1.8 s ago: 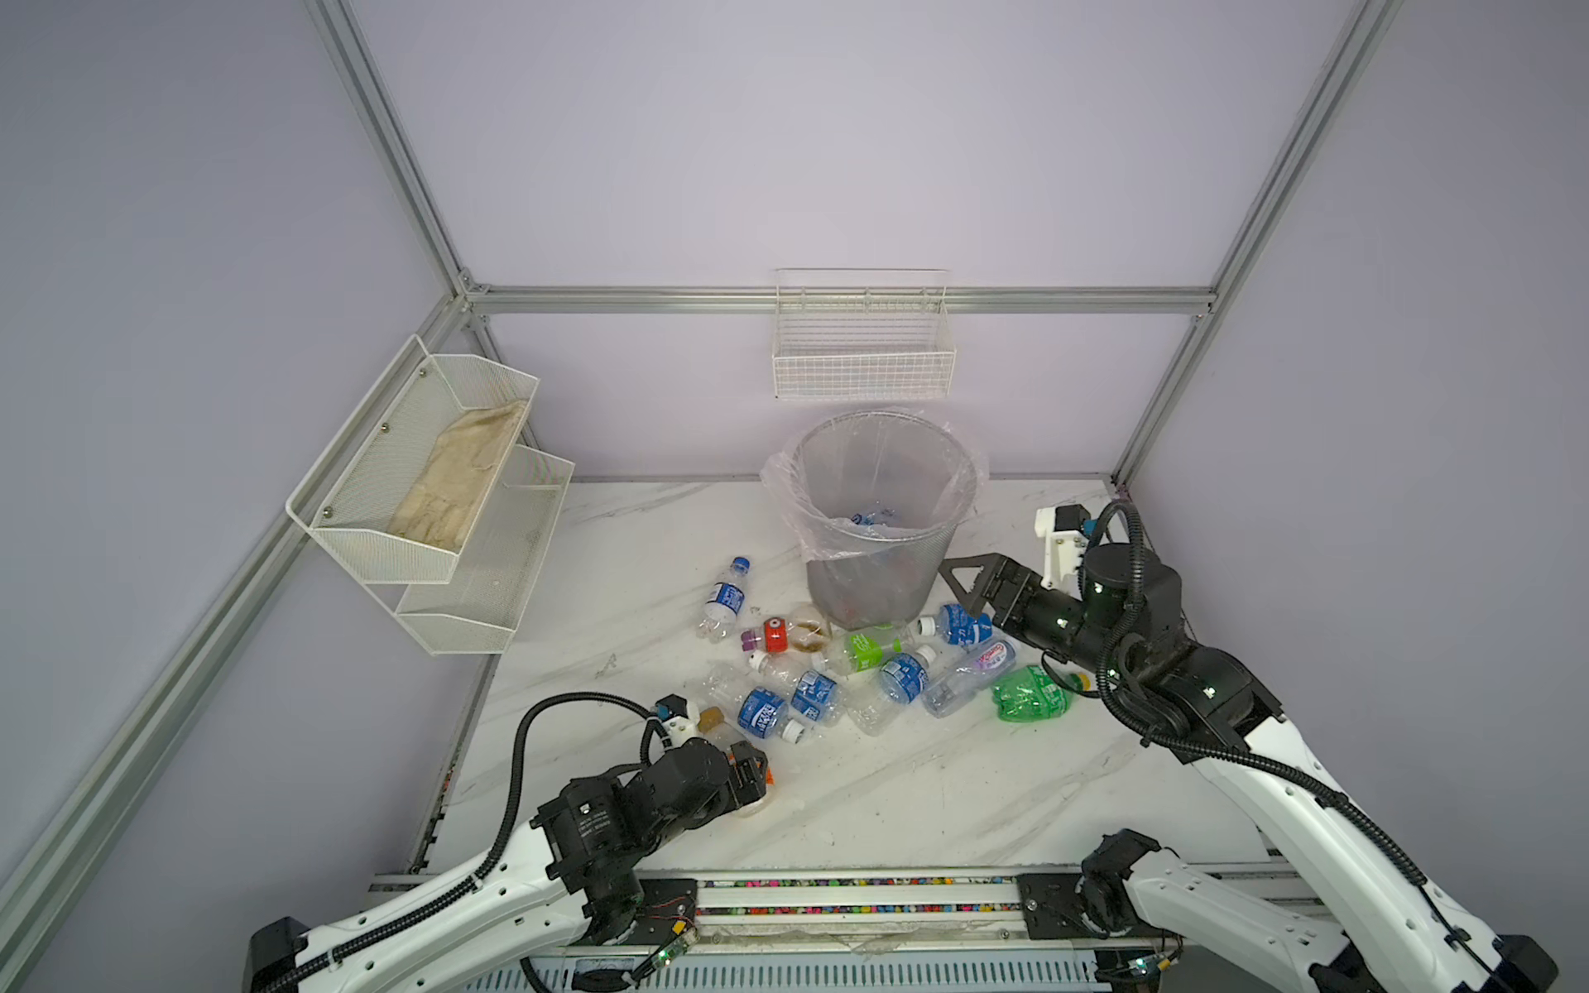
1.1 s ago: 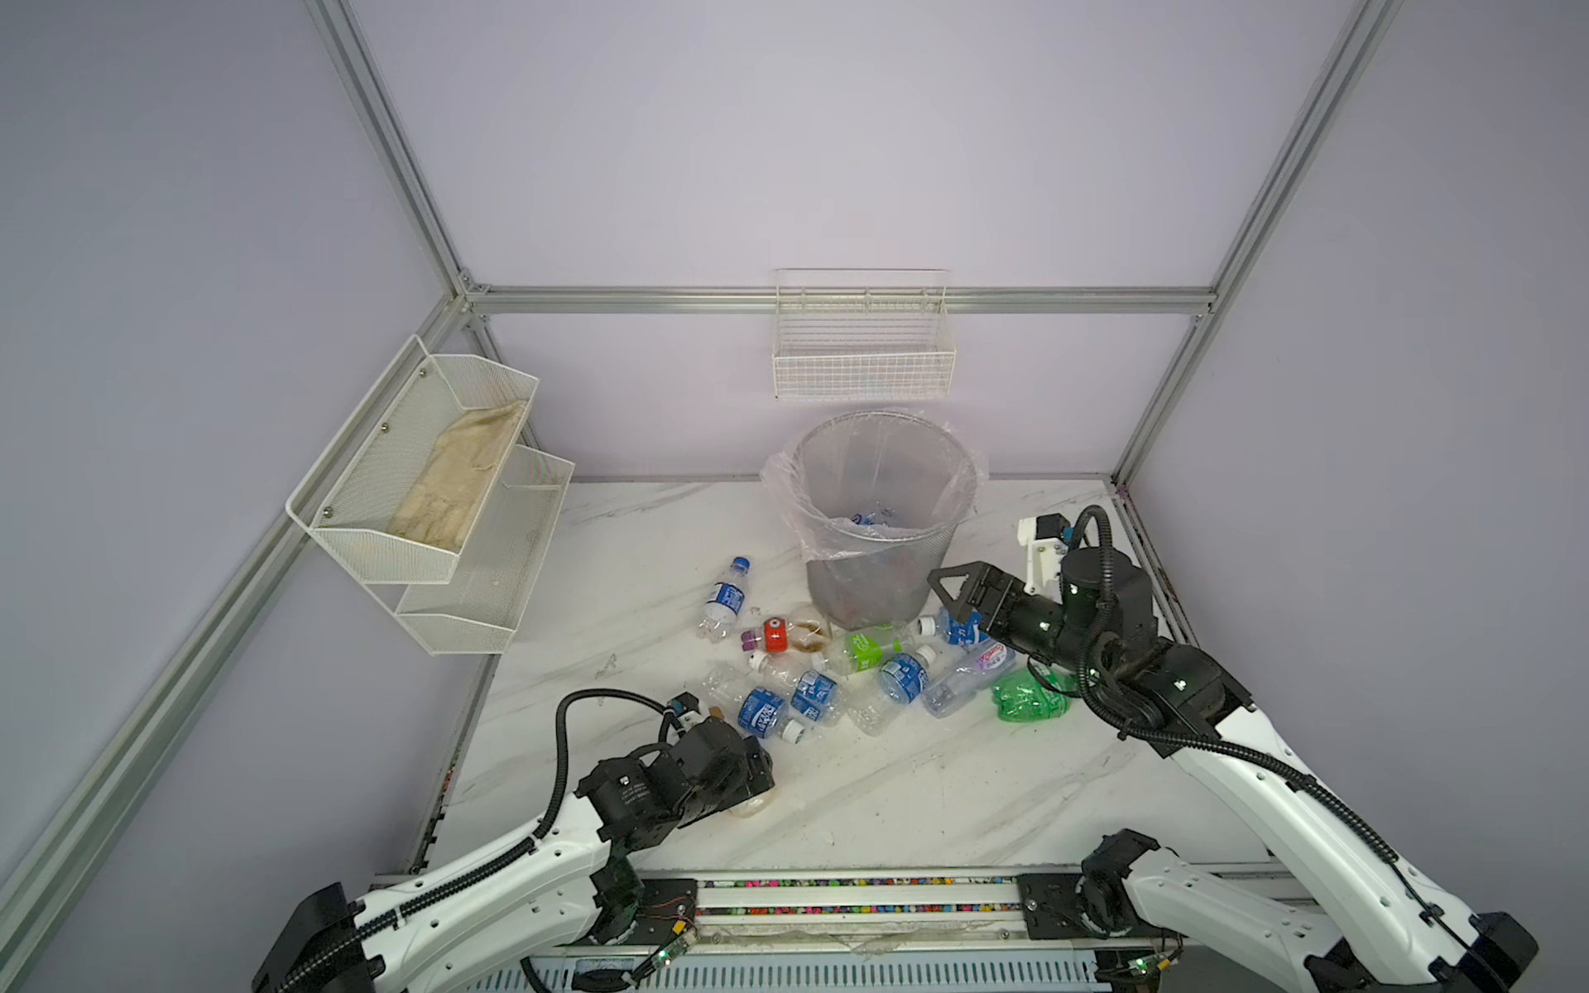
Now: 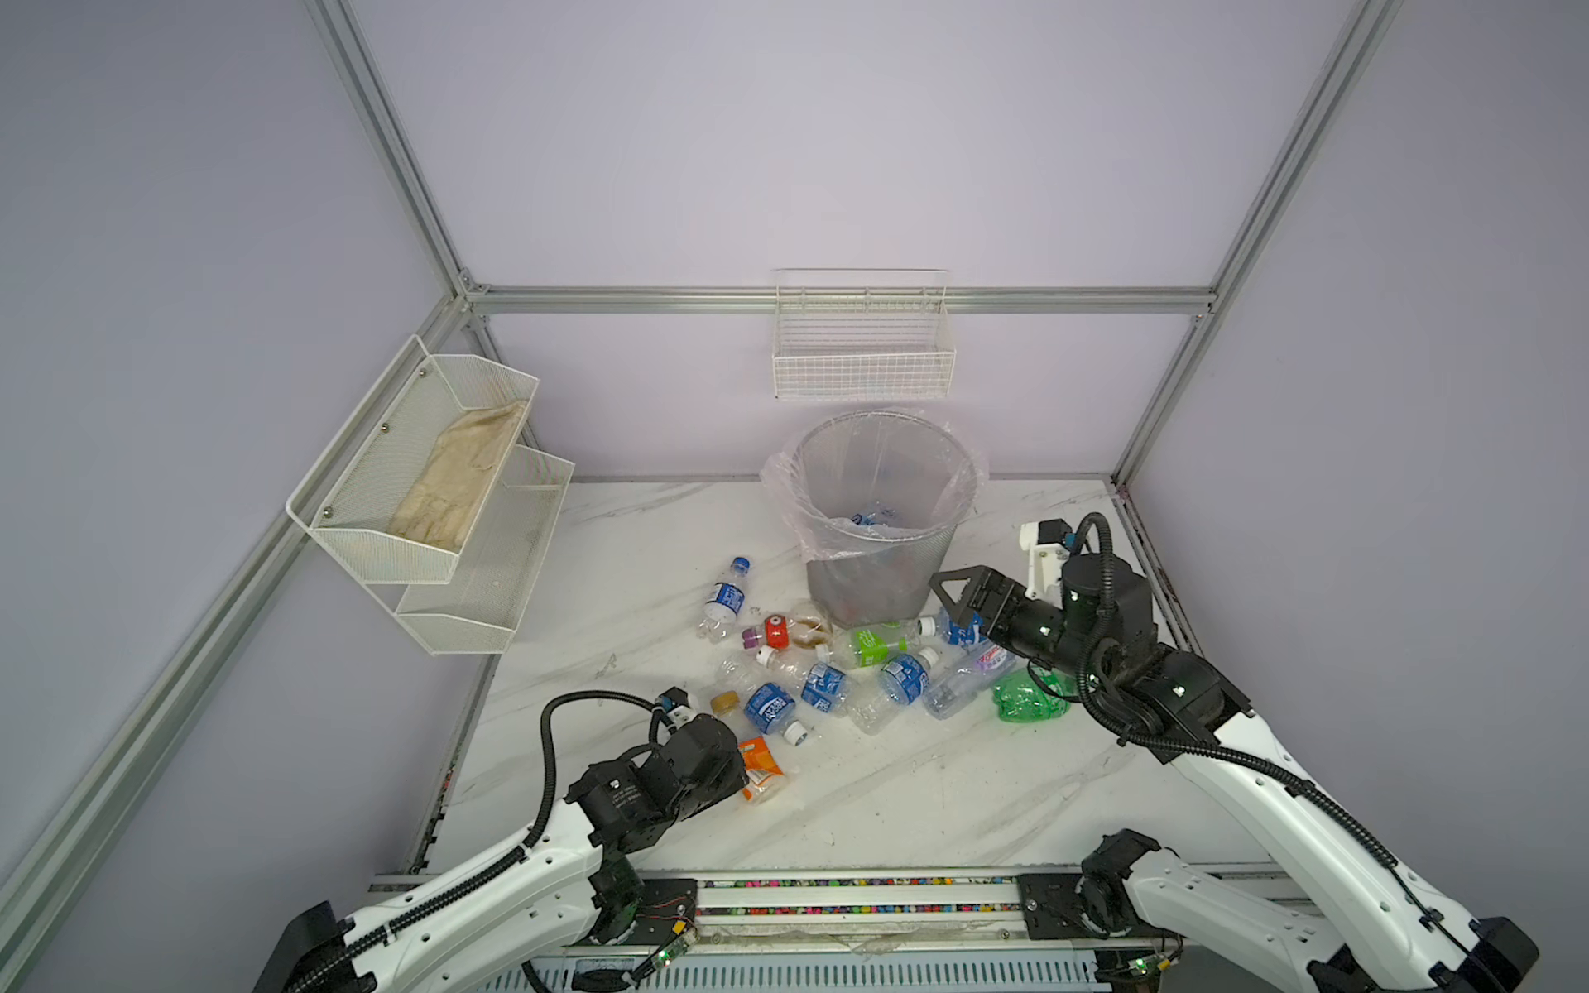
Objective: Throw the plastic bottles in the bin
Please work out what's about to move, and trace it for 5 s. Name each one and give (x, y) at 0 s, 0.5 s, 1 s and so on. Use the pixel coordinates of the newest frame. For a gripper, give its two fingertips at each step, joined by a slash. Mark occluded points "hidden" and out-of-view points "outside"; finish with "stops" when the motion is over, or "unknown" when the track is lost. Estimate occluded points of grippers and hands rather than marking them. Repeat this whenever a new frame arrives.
orange-label bottle: (750, 750) (732, 742) (741, 608) (750, 473) (770, 411) (809, 459) (848, 507) (875, 541) (882, 554) stops
robot's left gripper: (729, 765)/(737, 761) (715, 759)/(723, 756) (708, 672)/(716, 670) (723, 473)/(734, 475) (730, 416)/(741, 419) (731, 408)/(742, 411) (815, 387)/(869, 402) (731, 370)/(823, 394) (712, 448)/(792, 469) (697, 507)/(769, 523) (685, 566)/(751, 576)
robot's right gripper: (932, 580)/(972, 602) (939, 578)/(976, 601) (939, 578)/(977, 602) (944, 582)/(982, 606) (951, 588)/(989, 612) (951, 588)/(989, 612) (953, 587)/(992, 610) (966, 585)/(1003, 608) (969, 590)/(1012, 624) (1004, 599)/(1046, 656) (1024, 611)/(1060, 673)

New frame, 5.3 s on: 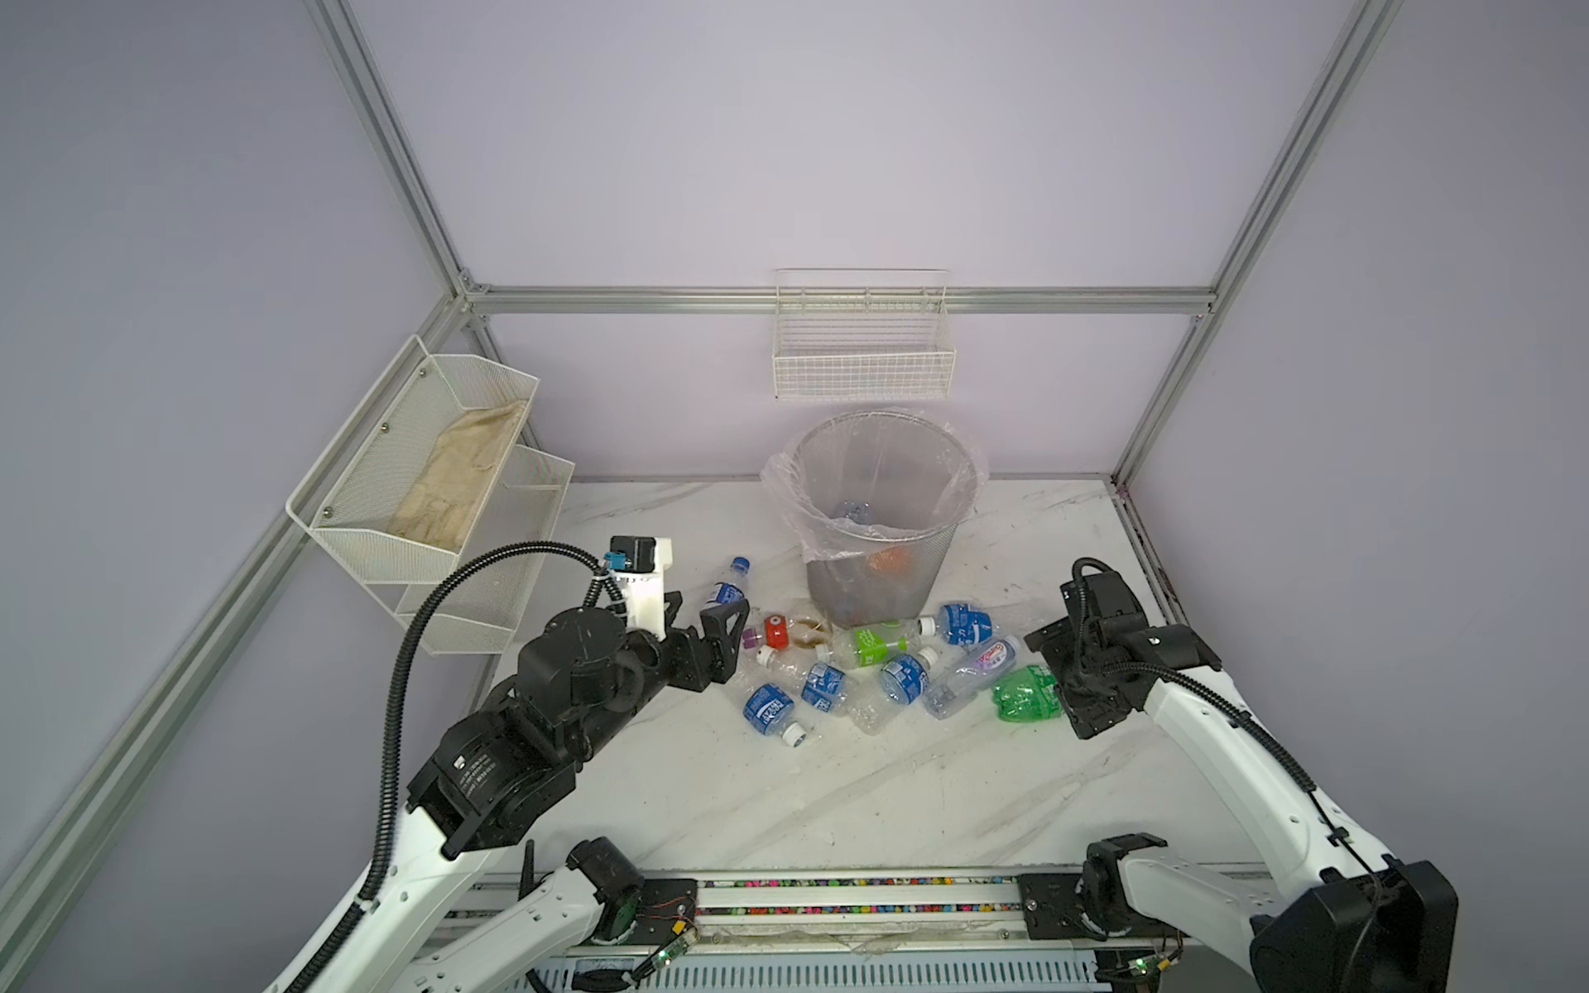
crumpled green bottle: (1043, 693) (1043, 693) (1046, 697) (1045, 697) (1062, 646) (1097, 531) (1135, 395) (1083, 375) (1008, 385) (966, 377) (914, 514)
robot's left gripper: (683, 596)/(746, 605) (679, 638)/(737, 642) (677, 647)/(734, 650) (669, 655)/(725, 658) (667, 658)/(723, 661) (670, 670)/(725, 670) (670, 672)/(724, 670) (672, 677)/(725, 675) stops
robot's right gripper: (1039, 650)/(1072, 713) (1035, 665)/(1067, 727) (1016, 679)/(1045, 736) (1021, 687)/(1030, 710) (1042, 673)/(1054, 697) (1087, 492)/(1104, 505) (1112, 402)/(1134, 408) (982, 416)/(1005, 419) (984, 411)/(1009, 413) (943, 404)/(969, 406) (867, 457)/(942, 454)

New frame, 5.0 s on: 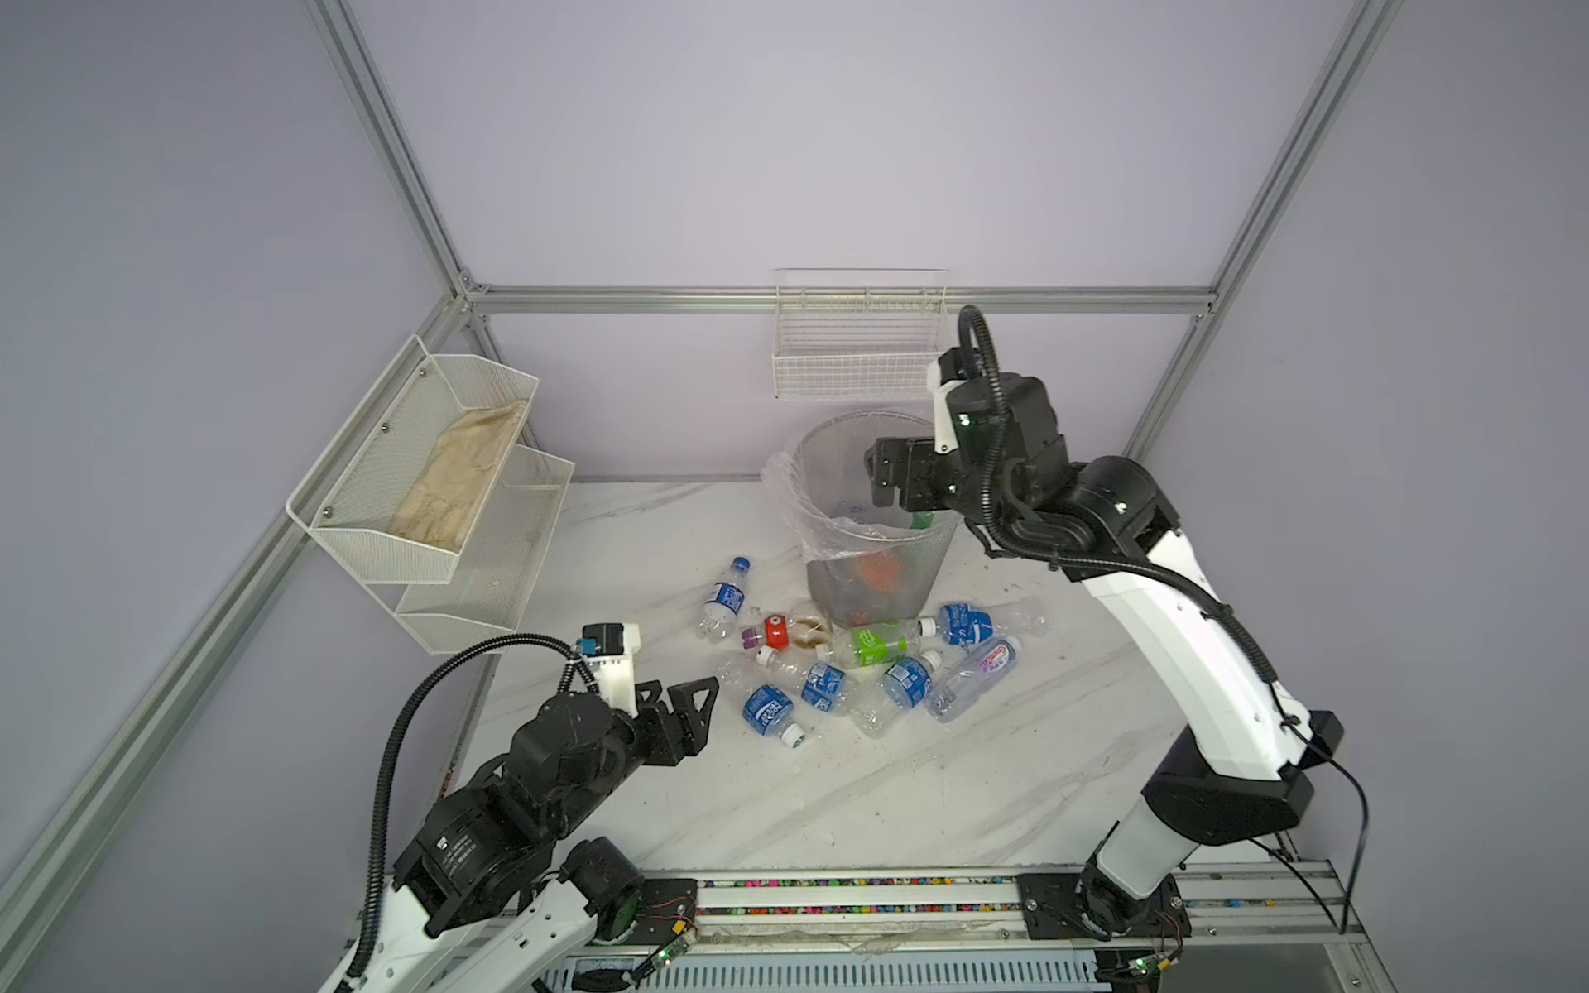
blue-label clear bottle: (762, 703) (762, 703) (762, 703) (762, 703) (759, 704) (753, 708) (743, 702) (720, 614) (679, 472) (649, 429) (705, 391)
robot's left gripper: (664, 685)/(718, 683) (681, 704)/(744, 694) (697, 718)/(758, 695) (716, 718)/(777, 692) (723, 722)/(780, 692) (728, 725)/(776, 699) (734, 705)/(756, 691) (716, 644)/(741, 633) (662, 438)/(696, 436) (651, 422)/(689, 424) (673, 399)/(710, 402)
robot's right gripper: (867, 457)/(942, 454) (899, 480)/(973, 481) (915, 531)/(986, 532) (925, 554)/(994, 558) (938, 559)/(1006, 565) (944, 562)/(1013, 569) (947, 563)/(1015, 571) (950, 572)/(1018, 581) (951, 583)/(1019, 592) stops

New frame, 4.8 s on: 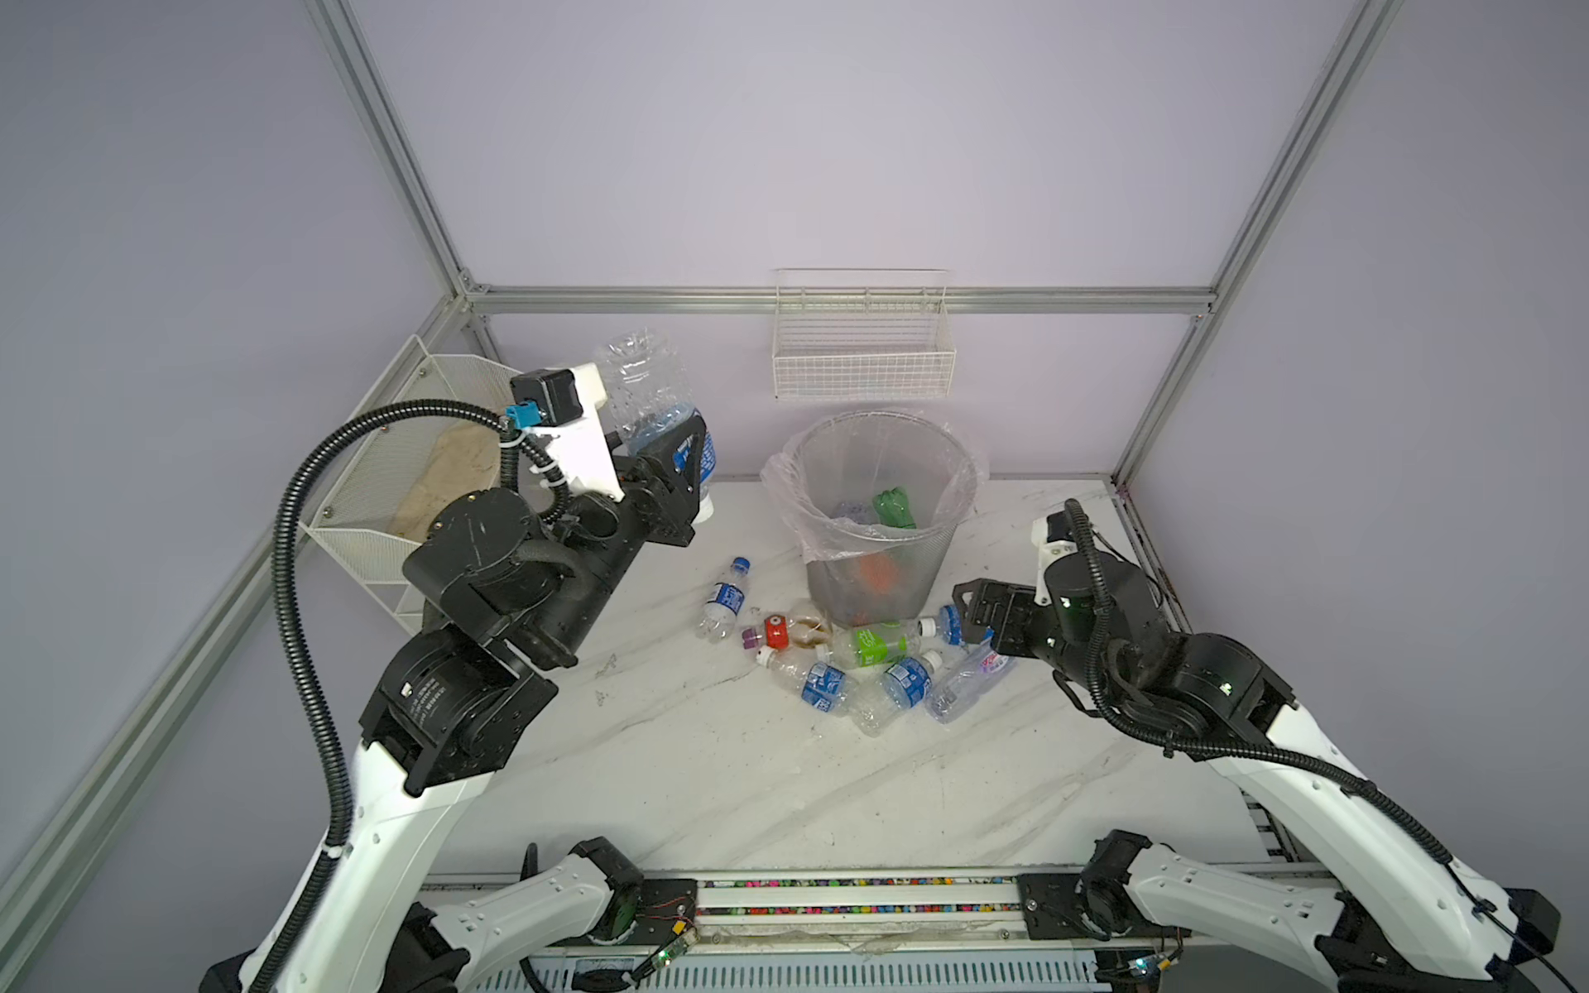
blue-label clear bottle: (658, 425) (775, 340) (871, 529) stops
robot's left gripper: (660, 419)/(697, 422) (770, 341)/(807, 345) (774, 390)/(857, 401) (684, 438)/(770, 447) (678, 519)/(756, 524) (680, 574)/(752, 574) (675, 618)/(743, 614) (670, 663)/(734, 654) (670, 679)/(732, 668) stops
robot's right gripper: (956, 590)/(1023, 600) (963, 589)/(1029, 601) (973, 591)/(1039, 604) (983, 587)/(1047, 609) (967, 594)/(1033, 616) (969, 592)/(1034, 616) (979, 618)/(1040, 648) (981, 640)/(1036, 678) (973, 651)/(1024, 693) (964, 657)/(1011, 701) (960, 673)/(994, 708)

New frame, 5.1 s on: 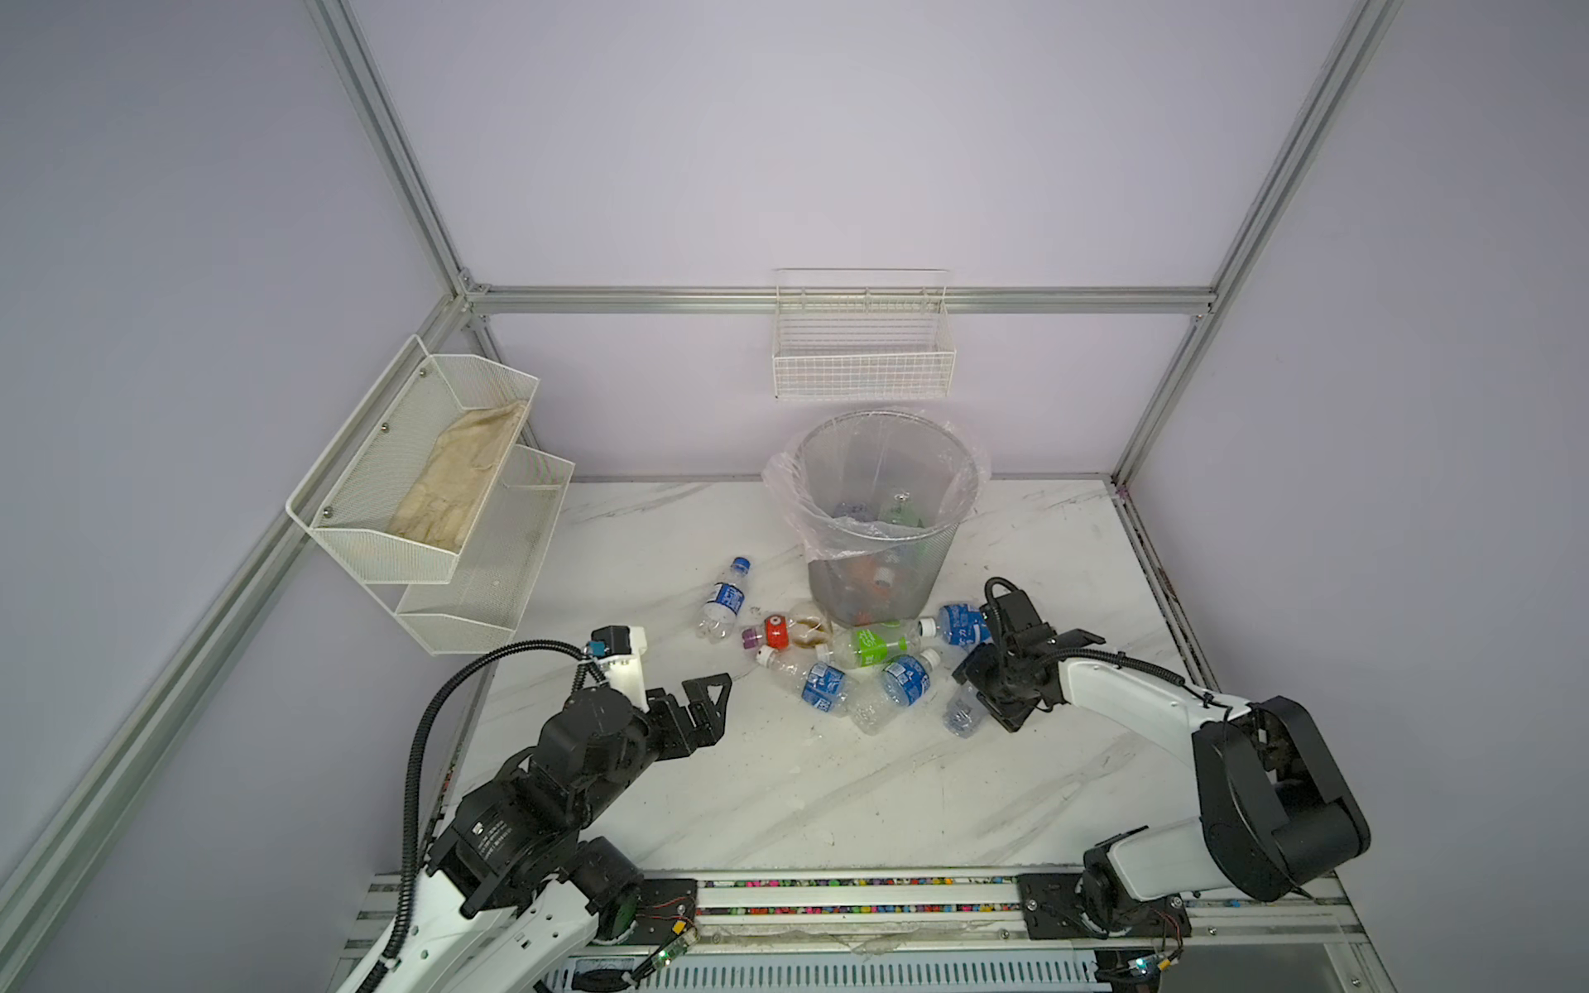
red-label clear bottle: (978, 690) (998, 688) (1025, 650) (1068, 526) (1132, 445) (1132, 389) (1006, 444) (880, 512) stops
robot's left gripper: (668, 692)/(729, 679) (668, 692)/(730, 680) (671, 693)/(733, 680) (673, 693)/(735, 680) (671, 693)/(735, 682) (667, 694)/(731, 683) (660, 702)/(725, 690) (660, 702)/(725, 690) (662, 699)/(728, 690) (686, 686)/(750, 678) (729, 688)/(794, 688)
robot's right gripper: (961, 678)/(994, 711) (984, 683)/(998, 699) (1012, 639)/(1027, 656) (1037, 533)/(1053, 540) (1161, 441)/(1180, 445) (1115, 410)/(1134, 415) (921, 461)/(982, 472) (963, 426)/(1026, 438) (968, 436)/(1031, 449) (965, 481)/(1027, 494) (972, 523)/(1034, 537)

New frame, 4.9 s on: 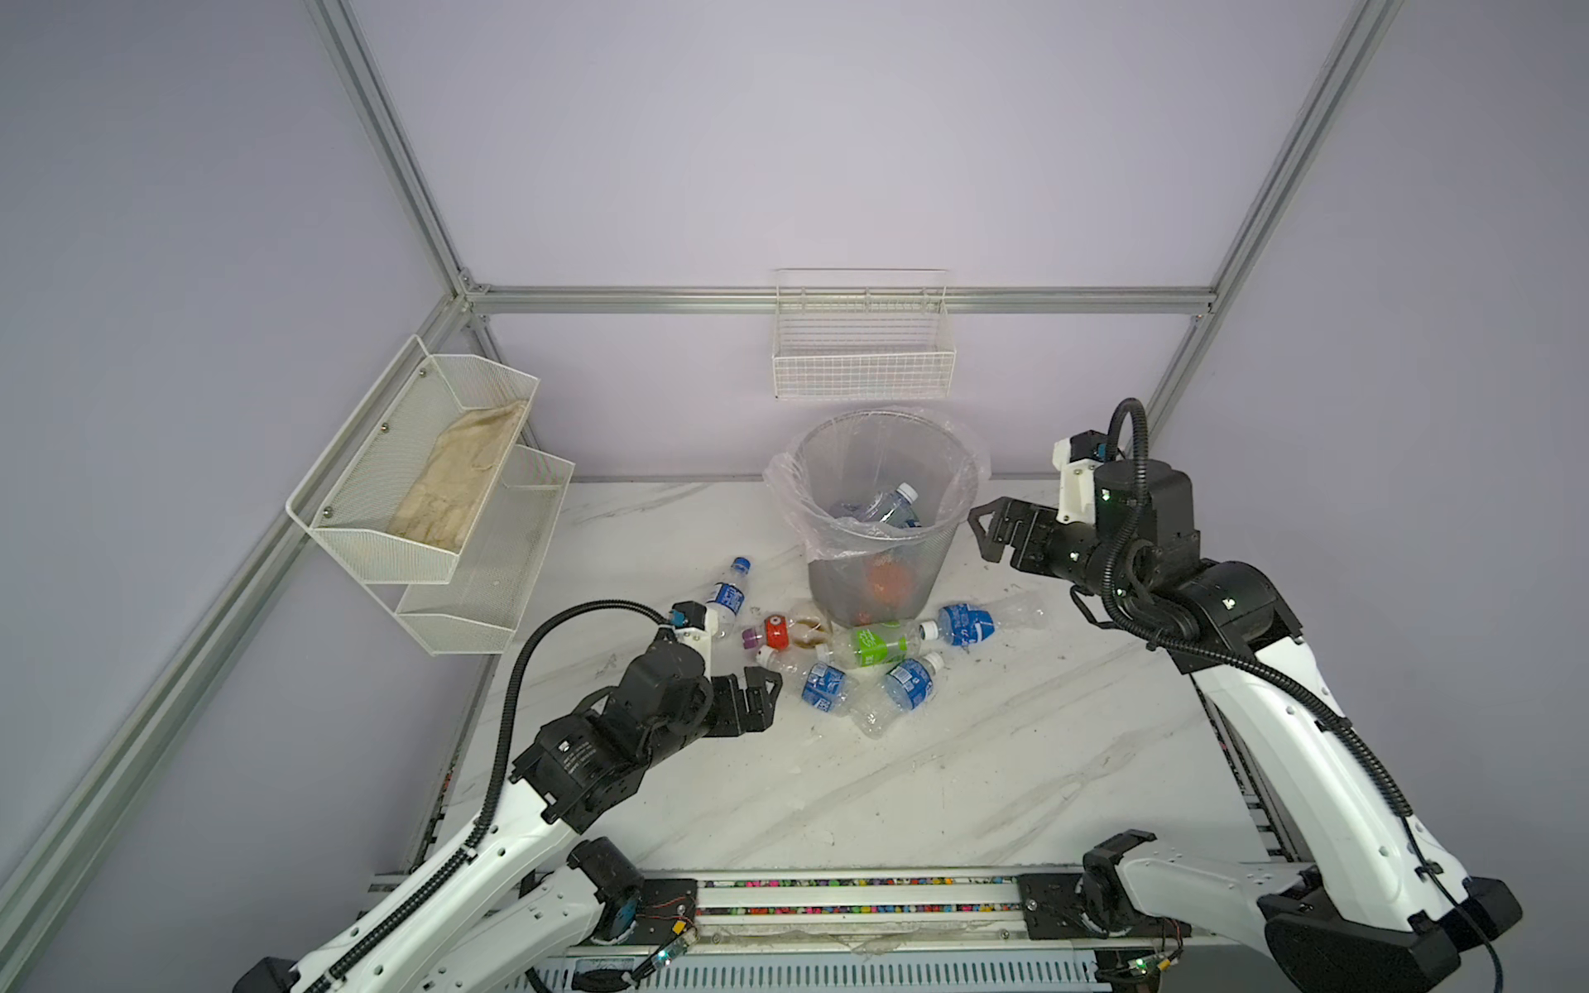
blue-label clear bottle: (894, 688) (894, 688) (894, 688) (894, 688) (898, 694) (906, 705) (914, 697) (924, 685) (953, 649) (973, 584) (898, 497)
robot's left gripper: (716, 684)/(780, 680) (815, 674)/(879, 702) (872, 661)/(931, 700) (893, 668)/(948, 711) (885, 679)/(937, 719) (877, 690)/(921, 723) (890, 701)/(914, 720) (895, 690)/(918, 710) (928, 646)/(952, 669) (944, 577)/(970, 605) (880, 504)/(915, 533)
robot's right gripper: (971, 515)/(1033, 528) (1014, 545)/(1072, 572) (1037, 617)/(1080, 659) (1027, 631)/(1066, 672) stops

